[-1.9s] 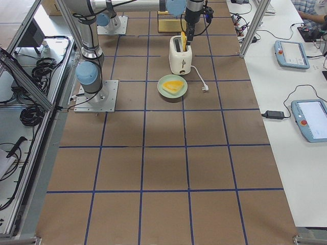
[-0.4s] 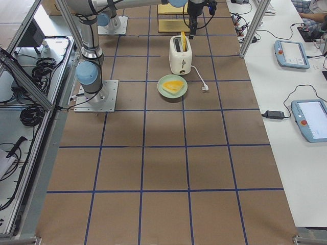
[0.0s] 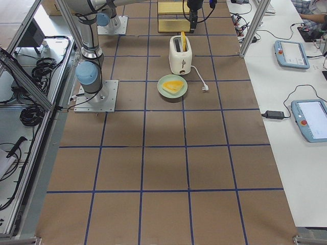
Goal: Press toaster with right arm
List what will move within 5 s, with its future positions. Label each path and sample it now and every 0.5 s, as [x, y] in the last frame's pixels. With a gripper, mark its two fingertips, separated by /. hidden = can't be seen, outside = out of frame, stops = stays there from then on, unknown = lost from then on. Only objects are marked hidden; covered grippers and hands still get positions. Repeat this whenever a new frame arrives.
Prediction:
black robot gripper: [192, 33]/[192, 32] [192, 34]/[192, 33] [191, 35]/[192, 34] [190, 39]/[191, 38] [189, 43]/[190, 42] [186, 48]/[188, 47] [184, 53]/[185, 53] [181, 58]/[183, 58] [182, 61]/[184, 61] stops

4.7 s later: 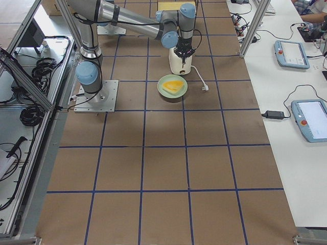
black robot gripper: [183, 62]/[184, 62] [183, 63]/[185, 63] [184, 64]/[185, 64] [183, 66]/[184, 66] [182, 67]/[184, 67] [182, 68]/[184, 68] [182, 68]/[184, 68] [182, 69]/[183, 69] [183, 67]/[184, 67] [186, 62]/[188, 62] [188, 57]/[190, 57]

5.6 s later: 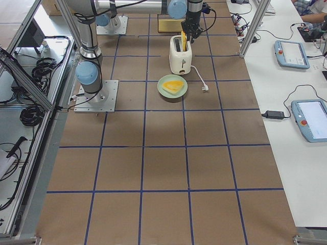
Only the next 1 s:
black robot gripper: [192, 43]/[193, 43] [190, 41]/[190, 40] [188, 38]/[188, 37]

